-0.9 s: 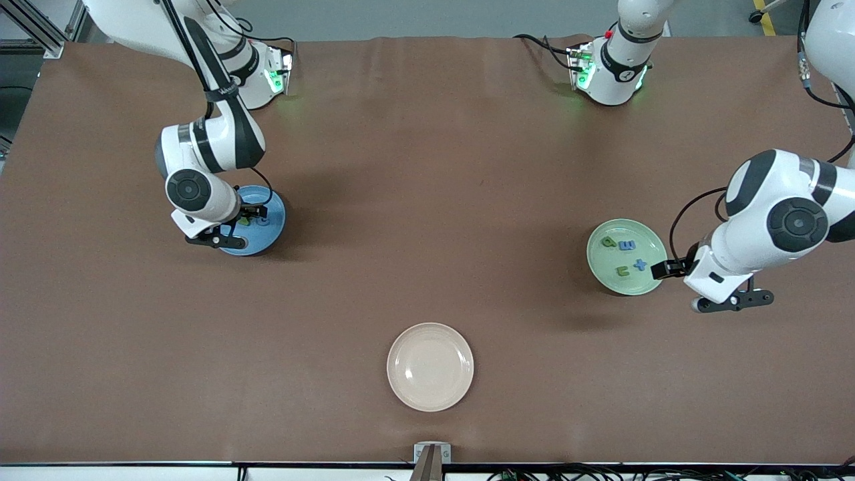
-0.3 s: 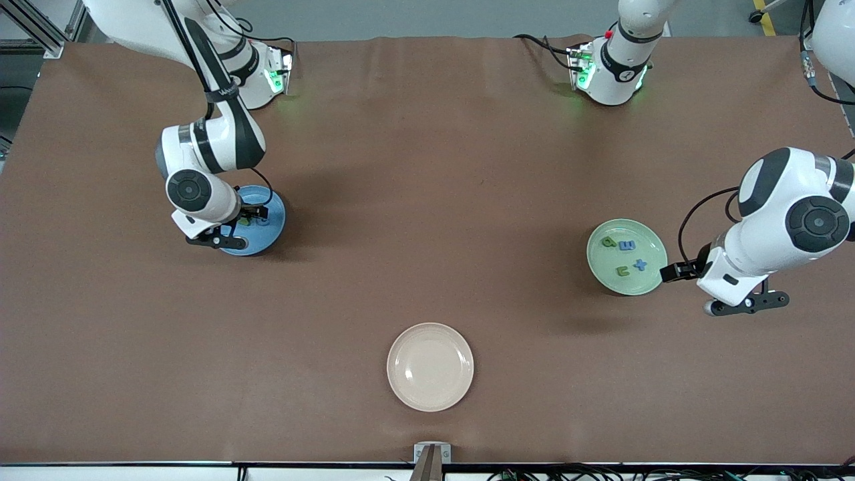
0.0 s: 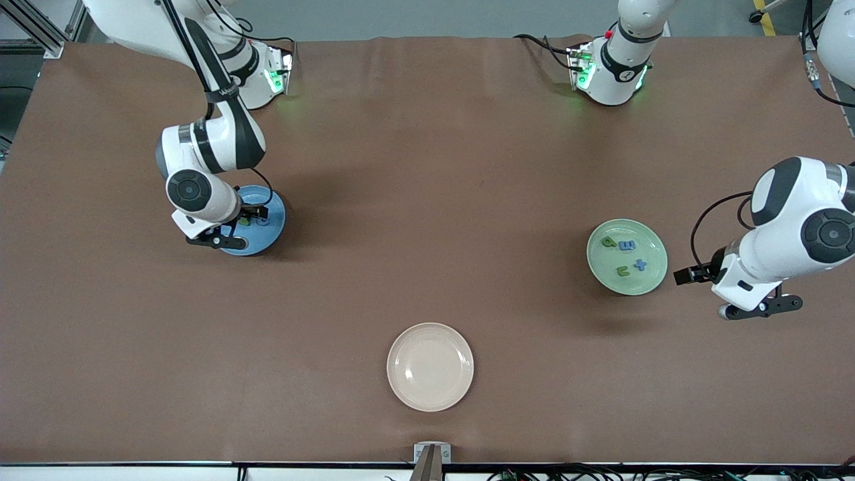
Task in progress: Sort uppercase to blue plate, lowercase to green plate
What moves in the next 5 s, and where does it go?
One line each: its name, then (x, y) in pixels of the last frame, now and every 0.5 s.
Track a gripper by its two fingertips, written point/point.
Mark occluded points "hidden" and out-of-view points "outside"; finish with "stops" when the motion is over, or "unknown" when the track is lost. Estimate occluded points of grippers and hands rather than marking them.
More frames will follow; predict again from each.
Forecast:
robot's left gripper: (682, 280)/(724, 272) (667, 292)/(709, 287) (698, 284)/(742, 281) (727, 230)/(777, 227) (748, 199)/(800, 196) (755, 193)/(812, 193) (754, 192)/(811, 192) (759, 192)/(817, 191) (747, 180)/(805, 181) stops
robot's right gripper: (221, 210)/(257, 215) (221, 210)/(257, 215) (221, 211)/(257, 215) (192, 210)/(231, 211) (116, 205)/(165, 204) (65, 208)/(115, 207) (23, 205)/(77, 207) (26, 197)/(79, 199) (21, 180)/(75, 181) (28, 169)/(82, 167) (29, 155)/(83, 152)

